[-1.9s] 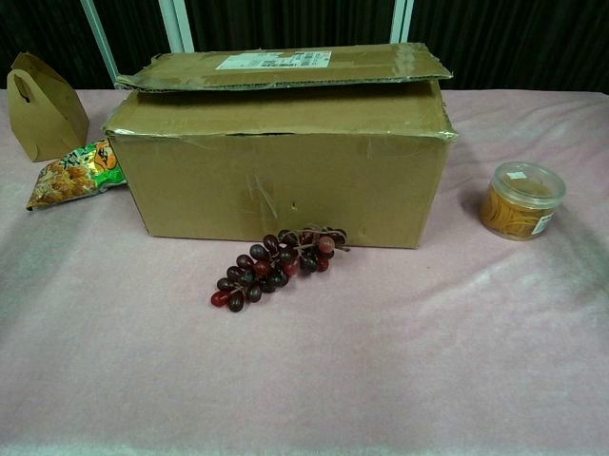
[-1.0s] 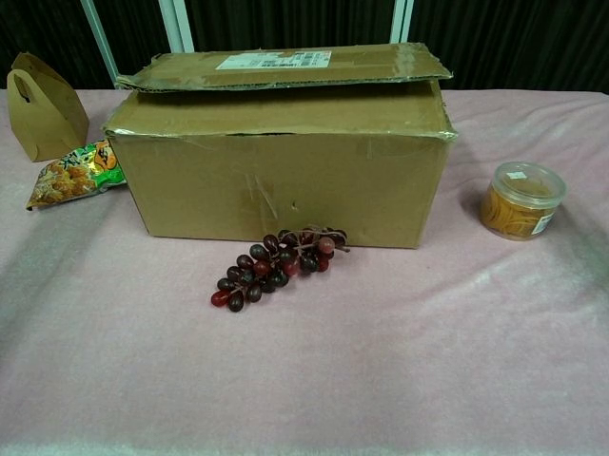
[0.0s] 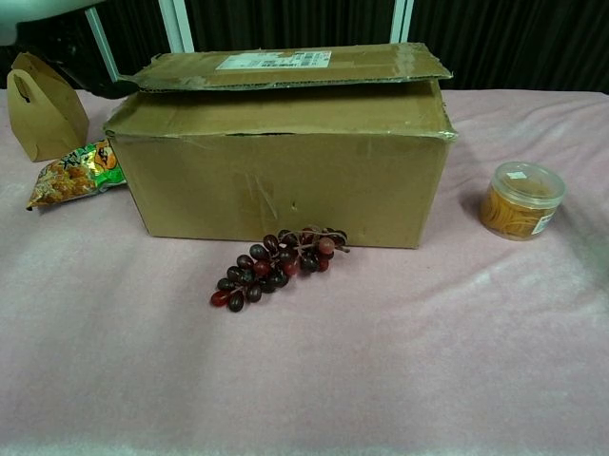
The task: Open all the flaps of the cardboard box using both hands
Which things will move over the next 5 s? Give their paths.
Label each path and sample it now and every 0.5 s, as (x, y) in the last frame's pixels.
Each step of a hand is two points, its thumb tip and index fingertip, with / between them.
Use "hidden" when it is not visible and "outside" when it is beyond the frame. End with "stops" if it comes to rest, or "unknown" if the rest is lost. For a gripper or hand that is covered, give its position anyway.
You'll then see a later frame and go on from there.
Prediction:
left robot hand: (136, 86)/(143, 52) (168, 76)/(177, 54) outside outside outside outside outside outside outside outside outside
right robot hand: outside outside outside outside outside outside outside outside outside (415, 42)/(385, 34) (415, 51)/(382, 47)

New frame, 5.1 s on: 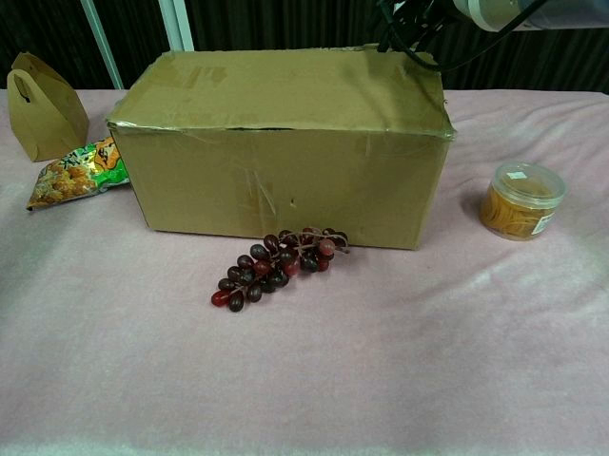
large cardboard box: (282, 143) (281, 146) (276, 146) (262, 146) (251, 148) (248, 149) (247, 159) (246, 177) stops
bunch of dark red grapes: (277, 266) (277, 266) (276, 268) (271, 272) (266, 276) stops
left robot hand: outside outside outside outside outside outside outside outside outside (124, 61)/(152, 38) (262, 71)/(304, 98)
right robot hand: (415, 53)/(382, 50) (419, 54)/(386, 51) (419, 29)/(392, 28) (411, 5)/(388, 3) outside outside (377, 25)/(341, 6) (405, 32)/(363, 12) outside outside outside

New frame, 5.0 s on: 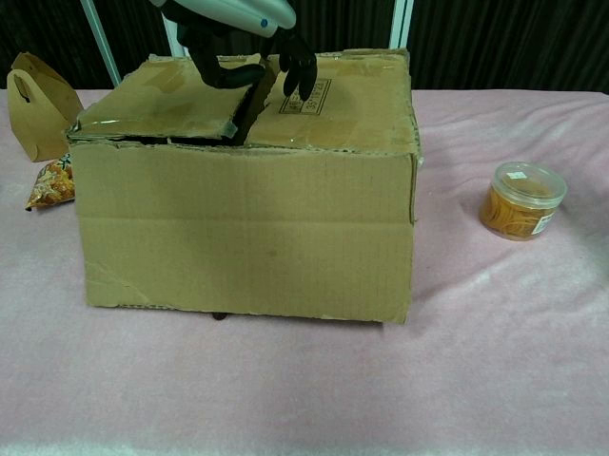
left robot hand: (262, 71)/(304, 98) (247, 95)/(272, 128) (244, 106)/(251, 143) (205, 67)/(210, 97) (115, 17)/(136, 23) outside outside outside outside outside outside
right robot hand: outside outside outside outside outside outside outside outside outside (364, 61)/(319, 40) (266, 83)/(251, 108)

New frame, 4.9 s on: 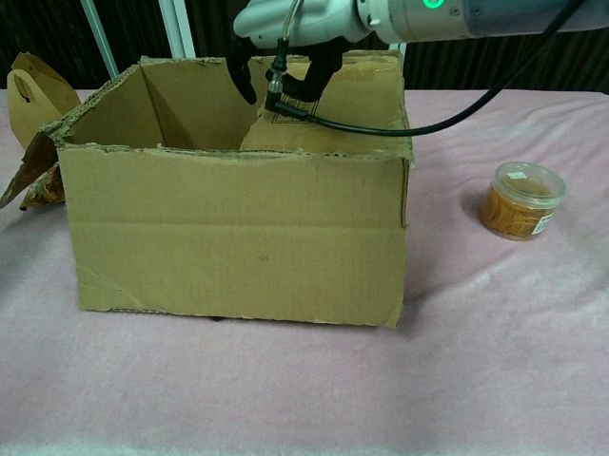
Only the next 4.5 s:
right robot hand: (269, 76)/(252, 102) (252, 112)/(245, 133) (261, 93)/(249, 109) (279, 24)/(259, 38) outside outside outside outside outside outside

